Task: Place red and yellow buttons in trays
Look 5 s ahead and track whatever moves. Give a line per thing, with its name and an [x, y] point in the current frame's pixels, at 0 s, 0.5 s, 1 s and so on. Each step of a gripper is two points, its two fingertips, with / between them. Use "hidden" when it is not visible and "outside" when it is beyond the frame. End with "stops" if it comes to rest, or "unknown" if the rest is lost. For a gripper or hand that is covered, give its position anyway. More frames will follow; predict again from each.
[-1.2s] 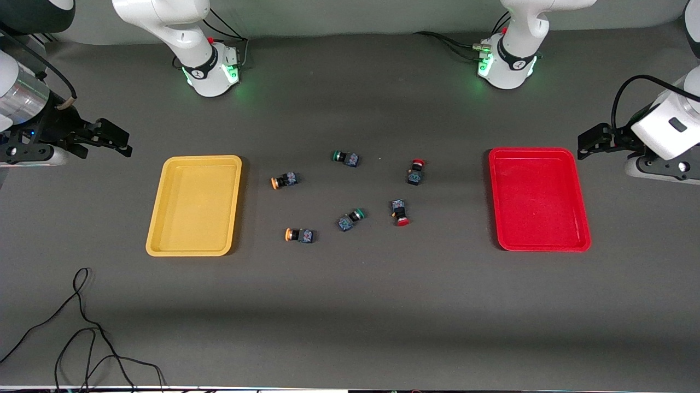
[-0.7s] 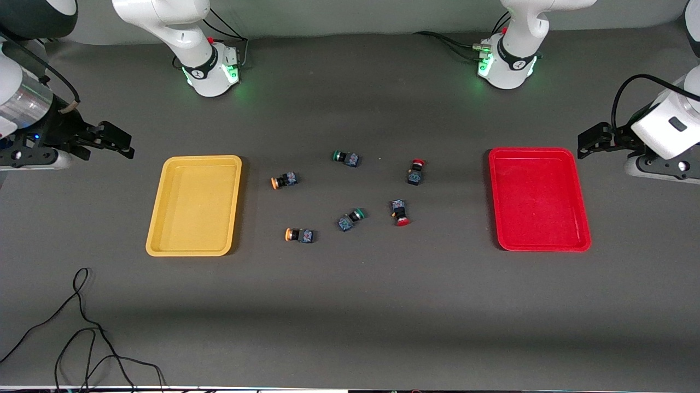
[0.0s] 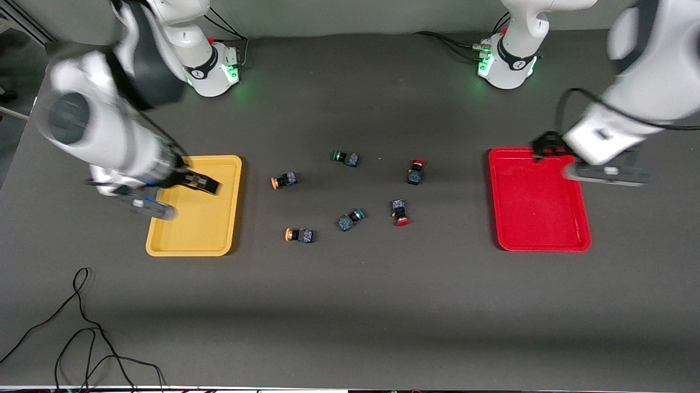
yellow push button: [284, 180] [284, 180] [284, 180] [284, 180] [283, 182] [252, 188] [203, 195] [196, 195] [197, 195] hidden [197, 195]
red push button: [416, 171] [416, 171] [416, 171] hidden hidden hidden hidden [551, 187] [525, 196] stops
robot's left gripper: [534, 160]/[576, 164] [424, 148]/[461, 150] [408, 164]/[440, 166] [403, 179]/[431, 182] [410, 181]/[425, 183] [415, 182]/[428, 182] [469, 187]/[484, 185] [556, 202]/[571, 200] [518, 204]/[533, 204] [534, 202]/[567, 202] [540, 195]/[578, 194]
robot's right gripper: [183, 181]/[217, 191] [249, 189]/[273, 206] [260, 176]/[279, 194] [272, 171]/[290, 190] [282, 178]/[294, 191] [265, 183]/[274, 193] [193, 191]/[205, 200] [185, 188]/[202, 201] [204, 203]/[224, 224] [277, 225]/[289, 251] [298, 221]/[310, 246]

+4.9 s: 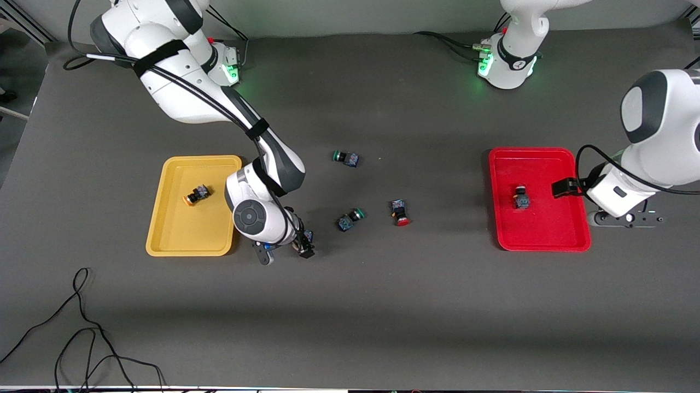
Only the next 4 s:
yellow push button: [300, 235] [299, 235] [255, 225] [211, 215] [198, 214] [205, 221] stops
red push button: [400, 212] [400, 212] hidden hidden hidden hidden hidden [570, 202] [551, 204]
robot's left gripper: [556, 195]/[594, 195] [461, 191]/[497, 187] [397, 203]/[428, 198] [385, 212]/[412, 206] [391, 211]/[402, 208] [420, 209]/[434, 205] [539, 199]/[554, 198] [558, 199]/[572, 200] [555, 197]/[584, 200]
robot's right gripper: [298, 222]/[310, 247] [299, 224]/[309, 243] [286, 215]/[293, 227] [199, 205]/[209, 214] [194, 212]/[204, 219] [186, 211]/[203, 225] [150, 209]/[177, 221] [89, 186]/[127, 186] [77, 171]/[117, 170]

